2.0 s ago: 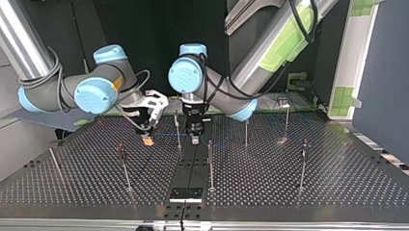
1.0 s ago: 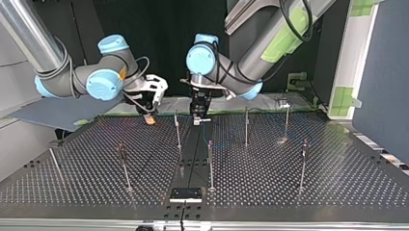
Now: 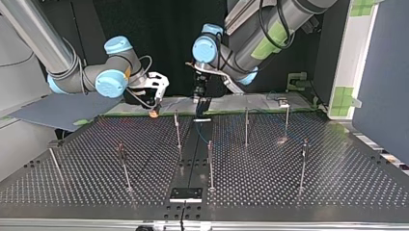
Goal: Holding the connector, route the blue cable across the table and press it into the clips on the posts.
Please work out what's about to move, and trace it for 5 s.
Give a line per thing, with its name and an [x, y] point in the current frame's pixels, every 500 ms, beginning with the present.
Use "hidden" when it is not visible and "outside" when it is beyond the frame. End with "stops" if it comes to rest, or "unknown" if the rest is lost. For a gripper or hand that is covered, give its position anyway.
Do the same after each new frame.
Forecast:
blue cable with connector: [238, 119] [237, 120] [236, 121] [235, 122] [233, 123] [232, 123] [231, 123] stops
robot's left gripper: [196, 102] [193, 109] [191, 121] [195, 128] [196, 136] [196, 130] [194, 126] [185, 117] [169, 104] [154, 101] [157, 109]
robot's right gripper: [156, 109] [152, 113] [149, 114] [143, 119] [137, 123] [135, 123] [135, 123] [133, 123] [126, 125] [123, 126] [122, 126]

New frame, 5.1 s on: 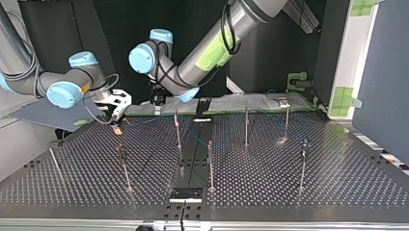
blue cable with connector: [228, 124] [228, 124] [228, 124] [228, 124] [227, 124] [226, 125] [224, 126] [223, 126] stops
robot's left gripper: [157, 110] [158, 122] [159, 119] [159, 119] [160, 123] [156, 124] [155, 132] [148, 132] [139, 137] [138, 146] [142, 154]
robot's right gripper: [122, 126] [122, 126] [122, 126] [122, 127] [121, 128] [115, 135] [108, 140] [101, 144] [98, 145] [99, 146] [99, 148]

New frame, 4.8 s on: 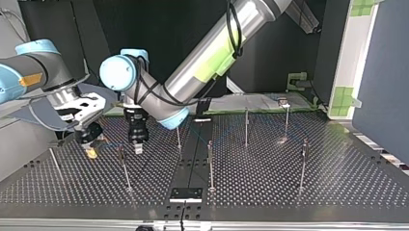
robot's left gripper: [139, 152] [146, 156] [147, 159] [146, 153] [141, 144] [136, 137] [147, 136] [159, 130] [158, 127] [167, 117] [174, 107]

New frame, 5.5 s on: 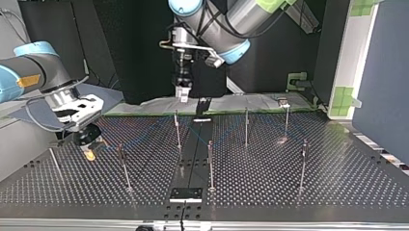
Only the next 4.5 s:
robot's left gripper: [182, 99] [189, 89] [197, 79] [204, 71] [212, 61] [220, 52] stops

